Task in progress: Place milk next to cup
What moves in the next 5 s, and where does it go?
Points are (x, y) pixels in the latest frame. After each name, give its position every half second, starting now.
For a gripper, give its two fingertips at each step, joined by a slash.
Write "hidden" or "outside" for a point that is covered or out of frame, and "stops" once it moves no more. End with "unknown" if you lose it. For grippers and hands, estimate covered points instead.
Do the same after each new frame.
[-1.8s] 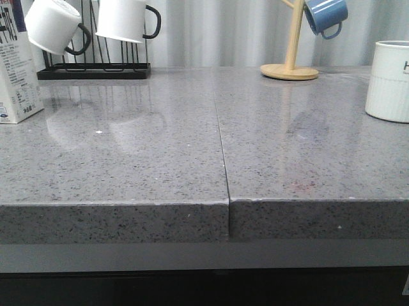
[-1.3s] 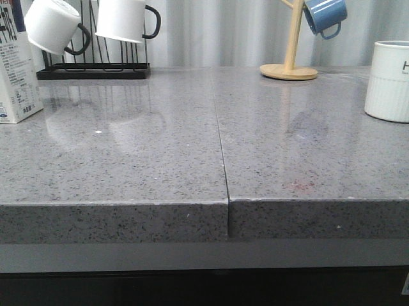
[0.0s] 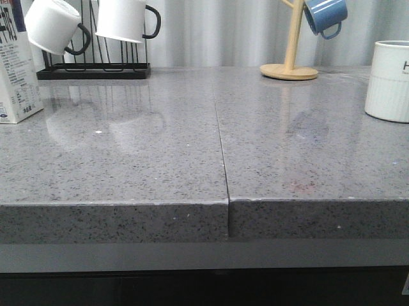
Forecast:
white HOME mug: (398, 82) (398, 82) (398, 82) (399, 80) (365, 73) (308, 61) (251, 60) (232, 78) (227, 80) stops
robot's right gripper: outside outside outside outside outside (393, 58)/(395, 58) (283, 56)/(284, 56) (265, 76)/(267, 77) (253, 78)/(282, 80) (278, 60)/(312, 63) outside

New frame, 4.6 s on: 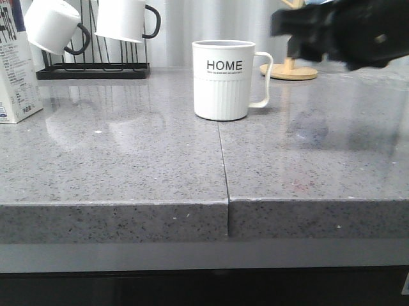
robot's left gripper: outside outside outside outside outside outside outside outside outside outside outside/(32, 68)
robot's right gripper: (292, 43)/(328, 46) outside outside outside outside stops

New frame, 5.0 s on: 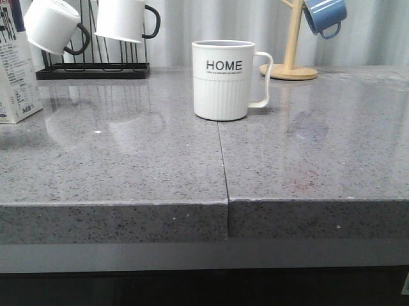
blue and white milk carton: (9, 61) (9, 60) (24, 55) (58, 44) (93, 32) (125, 27) (150, 54) (150, 58) stops
robot's left gripper: outside/(32, 68) (26, 79)/(70, 72) (34, 73)/(58, 69) (92, 57)/(114, 52) (137, 34)/(160, 27) (167, 31)/(191, 23) (190, 62)/(214, 55) (173, 50)/(219, 37) (174, 57)/(227, 42) (118, 13)/outside outside

